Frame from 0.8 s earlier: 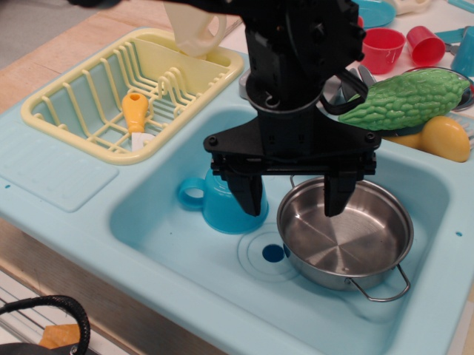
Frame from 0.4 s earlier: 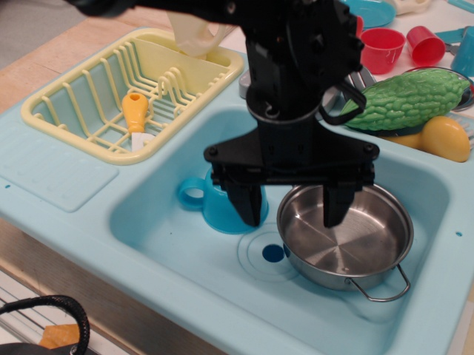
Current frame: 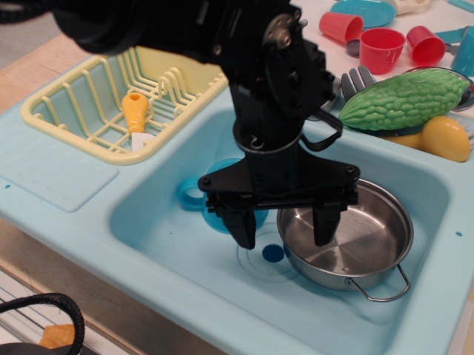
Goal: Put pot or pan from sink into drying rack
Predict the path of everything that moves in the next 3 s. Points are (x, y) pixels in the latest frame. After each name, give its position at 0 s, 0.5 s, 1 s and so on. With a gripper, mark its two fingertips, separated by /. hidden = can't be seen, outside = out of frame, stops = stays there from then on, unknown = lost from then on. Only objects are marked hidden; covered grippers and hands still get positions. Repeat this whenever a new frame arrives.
stainless steel pot: (345, 234) (343, 233) (341, 233) (312, 210) (237, 148) (171, 92) (114, 44)
black robot gripper: (248, 248)/(321, 245) (255, 250)/(304, 247) (261, 253)/(287, 249) (234, 238)/(253, 233) (167, 183)/(186, 178) (109, 127)/(126, 121) (59, 74)/(76, 69)

